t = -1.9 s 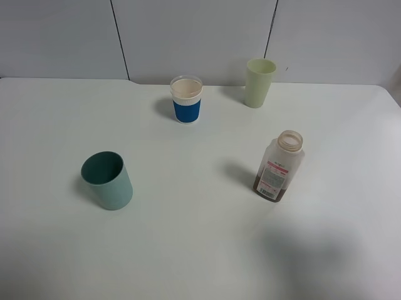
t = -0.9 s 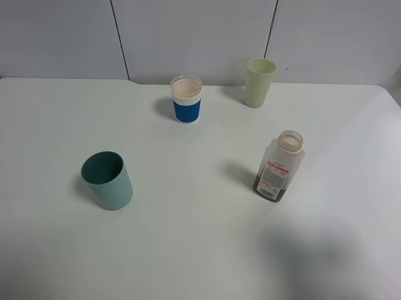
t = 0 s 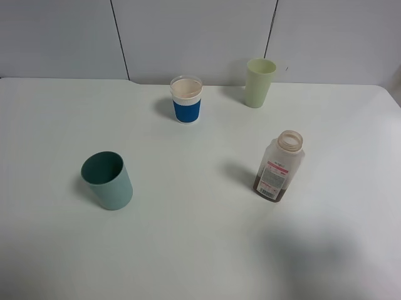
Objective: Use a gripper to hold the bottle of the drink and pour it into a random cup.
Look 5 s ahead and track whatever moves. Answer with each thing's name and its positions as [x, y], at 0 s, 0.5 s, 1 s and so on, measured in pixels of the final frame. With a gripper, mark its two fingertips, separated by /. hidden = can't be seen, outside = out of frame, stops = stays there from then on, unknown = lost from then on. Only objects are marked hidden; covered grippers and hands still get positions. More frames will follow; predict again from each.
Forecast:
black robot gripper: outside outside outside outside outside outside [357, 101]/[358, 89] [317, 105]/[317, 94] [270, 111]/[268, 100] [263, 132]/[260, 122] [271, 167]/[266, 158]

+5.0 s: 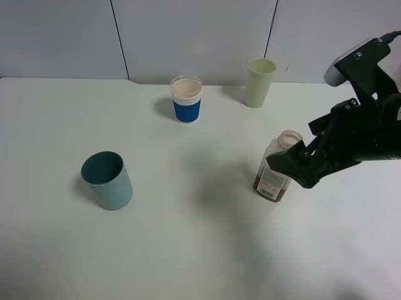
black robot gripper: [271, 167]/[266, 158] [276, 178]/[272, 170] [280, 189]/[277, 181] [280, 196]/[276, 188] [271, 212]/[268, 204] [265, 206]/[262, 199] [262, 195]/[259, 189] [255, 192]/[253, 185] [256, 201]/[286, 170] [260, 204]/[294, 170] [263, 201]/[291, 172]

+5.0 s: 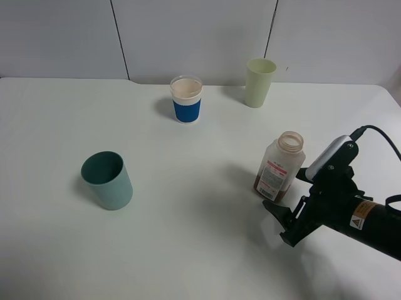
clear plastic drink bottle with label: [279, 168] [279, 168] [278, 169] [279, 169] [279, 163] [285, 145] [282, 123] [269, 91] [266, 66] [279, 55] [273, 59]
black robot gripper: [263, 202]/[291, 172] [257, 187]/[285, 163] [263, 181]/[286, 164] [265, 178]/[287, 164] [264, 172]/[287, 158] [268, 154]/[292, 143] [265, 132]/[287, 124] [253, 100]/[271, 92] [249, 73]/[266, 69] [260, 58]/[274, 65] [255, 62]/[268, 68]

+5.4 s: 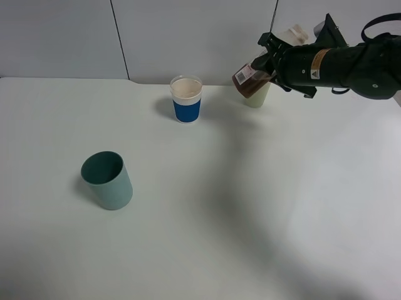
clear plastic drink bottle with label: [269, 62] [244, 56] [238, 52] [238, 49] [239, 45] [239, 39] [235, 38] [235, 34] [235, 31] [231, 30] [228, 29]
black robot gripper: [251, 65]/[264, 70] [228, 56]/[240, 66] [223, 50]/[235, 63] [223, 45]/[234, 61] [225, 39]/[234, 57] [225, 33]/[232, 52] [221, 31]/[228, 52] [221, 26]/[227, 48] [222, 21]/[226, 44] [218, 20]/[222, 43] [215, 19]/[219, 42]

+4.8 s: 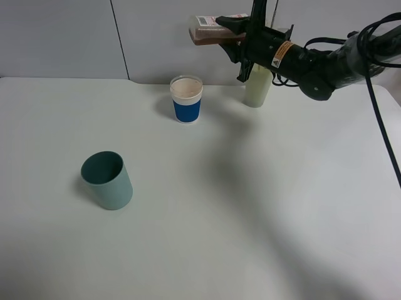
clear plastic drink bottle with label: [229, 30] [228, 29] [229, 27] [228, 26] [227, 23] [227, 17] [226, 11] [229, 6] [233, 4] [237, 2] [244, 2]
black robot gripper: [216, 20]/[219, 43] [215, 17]/[217, 41] [216, 16]/[218, 40] [214, 14]/[216, 38] [213, 9]/[214, 34] [214, 4]/[214, 28] [218, 0]/[216, 22] [226, 0]/[220, 17] [231, 0]/[224, 14] [237, 0]/[229, 12] outside

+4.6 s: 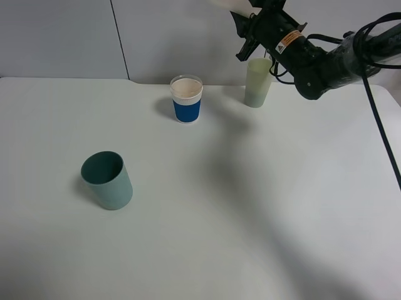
clear plastic drink bottle with label: [238, 2] [246, 2] [253, 1] [261, 1] [258, 14] [256, 41] [248, 81] [242, 102] [239, 113] [237, 113] [235, 111]
black robot gripper: [239, 0]/[230, 11] outside outside outside [242, 11]/[259, 8] [239, 48]/[258, 44] [232, 90]/[250, 83] [228, 110]/[244, 102] [225, 119]/[241, 111] [223, 119]/[240, 111] [212, 120]/[240, 104]

